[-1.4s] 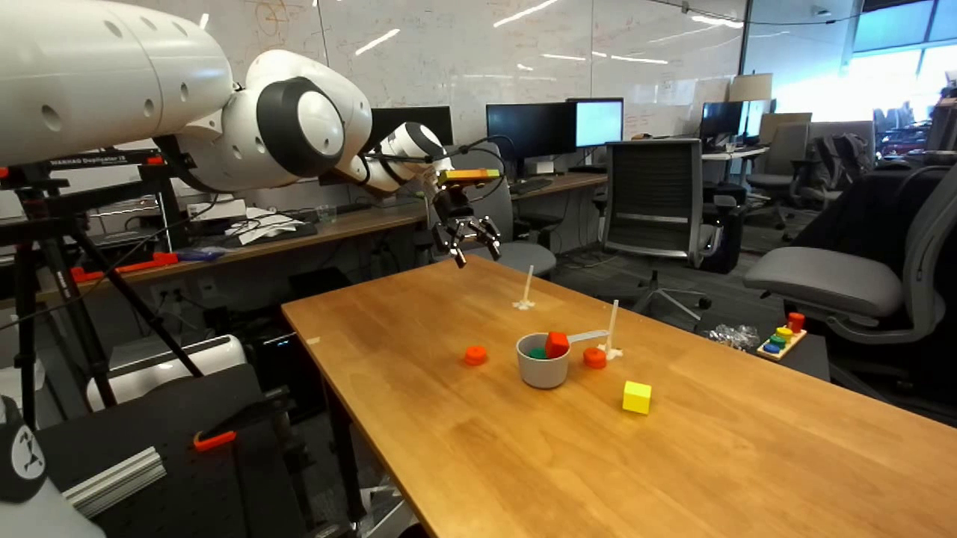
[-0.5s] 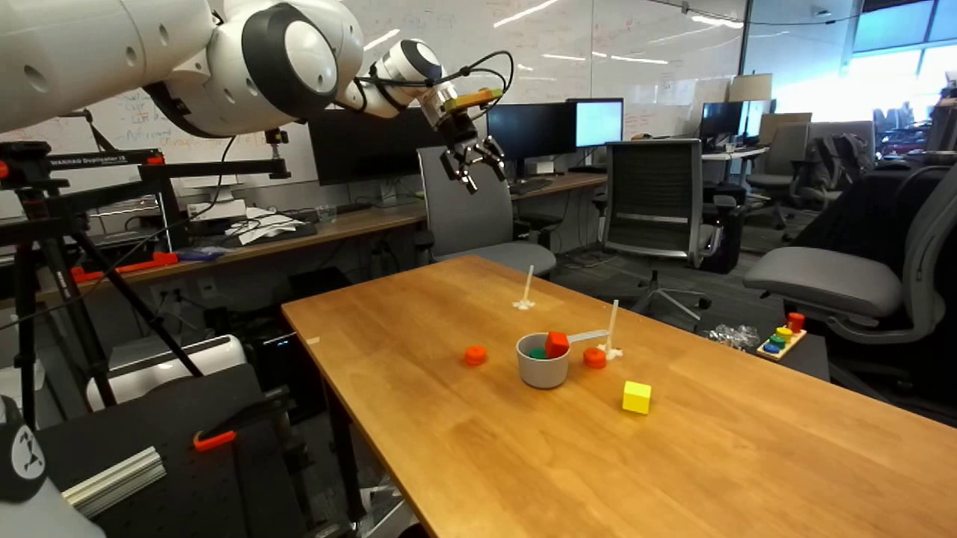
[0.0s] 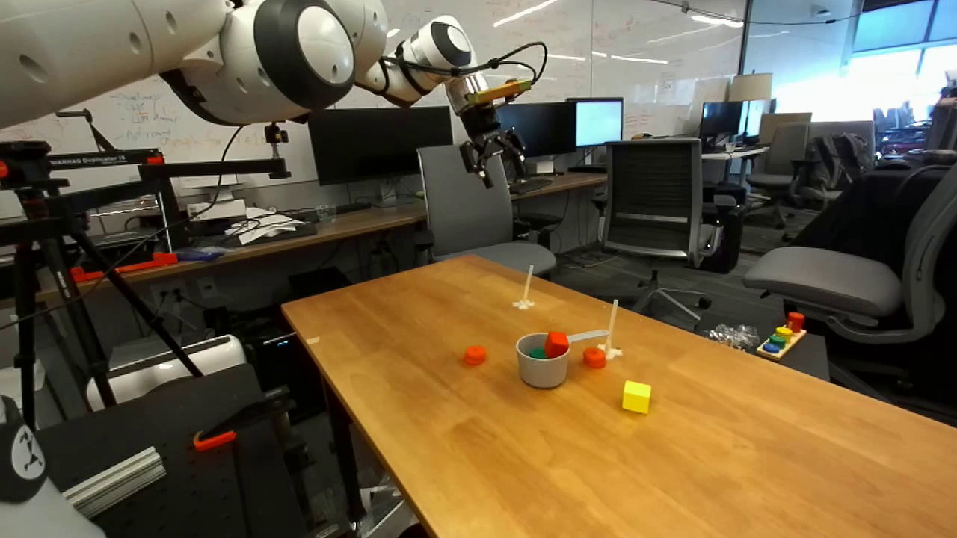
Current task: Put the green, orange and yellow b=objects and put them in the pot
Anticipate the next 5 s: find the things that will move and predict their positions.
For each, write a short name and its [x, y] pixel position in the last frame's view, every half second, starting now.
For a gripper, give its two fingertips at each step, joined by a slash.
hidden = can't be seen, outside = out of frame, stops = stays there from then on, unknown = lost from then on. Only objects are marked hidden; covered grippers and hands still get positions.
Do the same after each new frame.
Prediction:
gripper: [523, 173]/[493, 186] [509, 180]/[479, 191] [524, 127]/[493, 137] [565, 113]/[530, 119] [604, 139]/[561, 141] [624, 164]/[578, 163] [628, 168]/[582, 167] [686, 189]/[631, 182] [704, 266]/[646, 248] [676, 305]/[622, 283] [686, 322]/[630, 298]

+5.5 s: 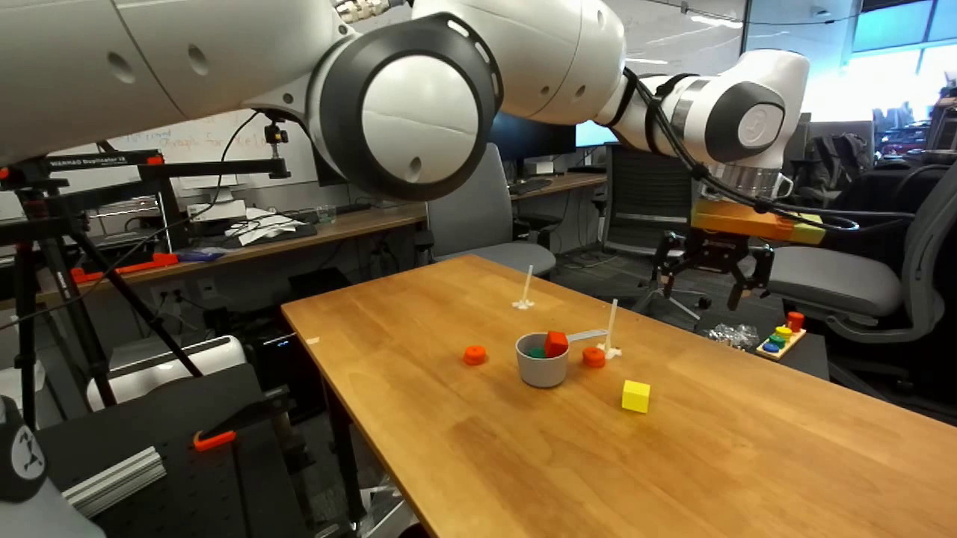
gripper: [730, 311]/[669, 300] [778, 335]/[711, 336] [740, 365]/[680, 366] [734, 359]/[675, 361] [712, 325]/[659, 332] [680, 319]/[631, 325] [671, 331]/[622, 335] [669, 336]/[621, 340] [668, 298]/[622, 306] [660, 258]/[617, 271] [667, 243]/[624, 259]

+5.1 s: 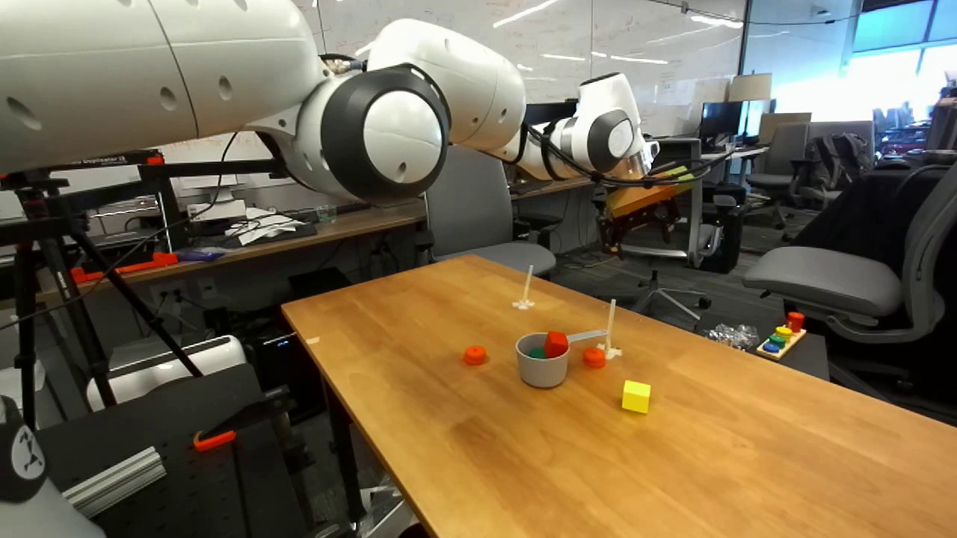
gripper: [667, 243]/[625, 259] [666, 244]/[624, 260] [678, 219]/[635, 237] [690, 221]/[645, 238] [681, 257]/[635, 270] [680, 266]/[635, 279] [675, 271]/[630, 284] [700, 279]/[651, 291] [737, 309]/[681, 317] [722, 366]/[665, 367] [715, 374]/[660, 376]

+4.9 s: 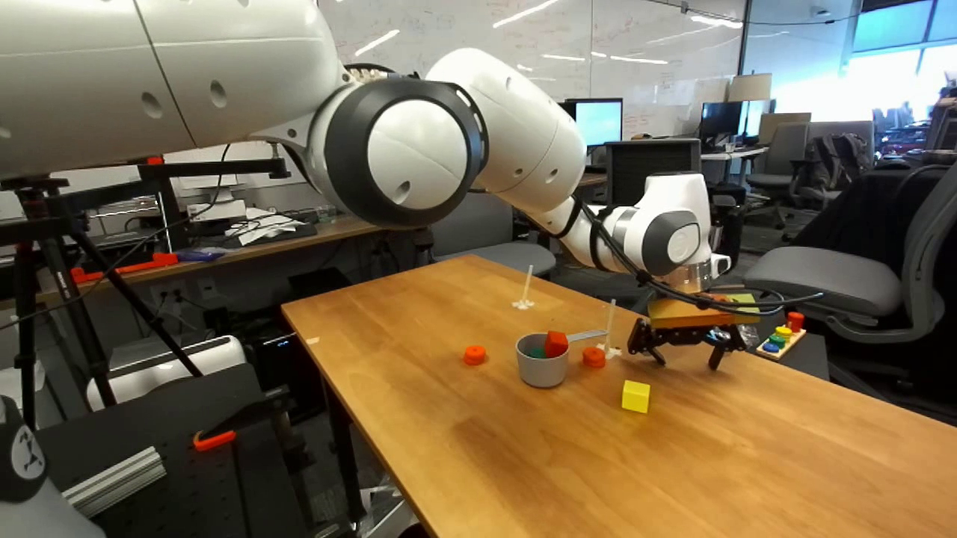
gripper: [715, 374]/[660, 376] [706, 367]/[652, 371] [672, 329]/[624, 339] [635, 290]/[591, 305] [613, 261]/[567, 279] [610, 254]/[562, 272] [608, 253]/[558, 263] [647, 242]/[592, 245] [661, 280]/[604, 266] [654, 312]/[600, 286] [693, 329]/[633, 305]

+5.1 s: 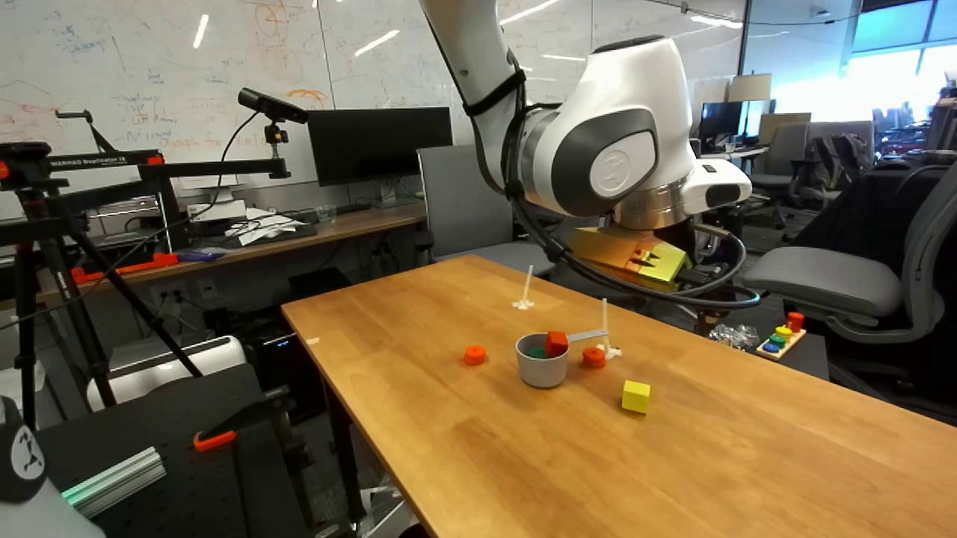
gripper: [703, 331]/[641, 309] [687, 352]/[627, 332] [674, 365]/[615, 343] [677, 375]/[615, 353] [700, 378]/[635, 362] [687, 388]/[625, 372] [678, 393]/[618, 376] [669, 395]/[628, 384] [658, 397]/[651, 394] [677, 398]/[638, 387] [658, 397]/[596, 380]

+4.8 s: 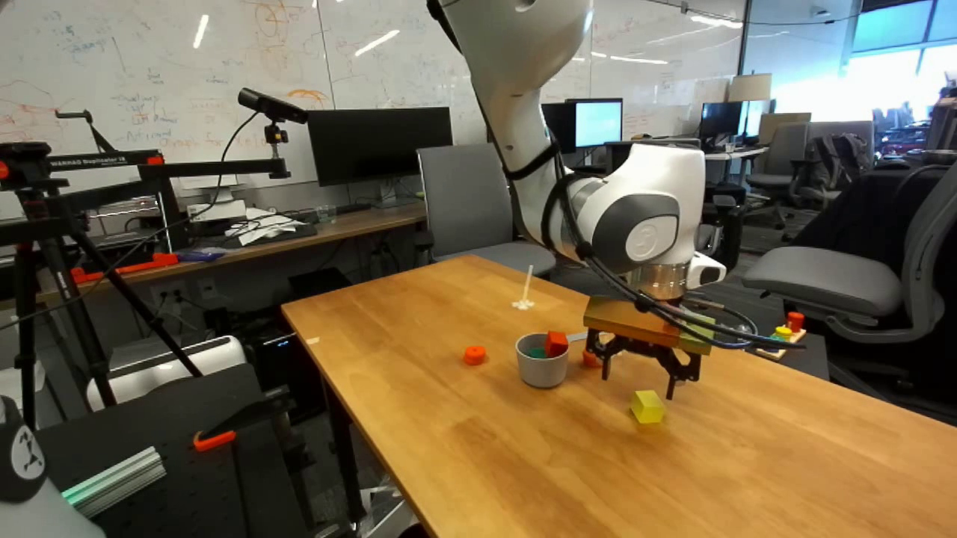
yellow cube: [648, 407] [646, 407] [646, 407] [646, 407] [646, 407] [645, 407] [646, 359] [635, 313] [602, 289] [581, 298] [561, 308]
gripper: [667, 396]/[610, 380] [660, 396]/[596, 380] [669, 394]/[603, 380] [673, 391]/[609, 380] [671, 397]/[613, 389] [654, 406]/[631, 403] [678, 373]/[655, 370] [644, 304]/[625, 303] [609, 285]/[590, 284] [586, 307]/[568, 304] [567, 307]/[549, 305]

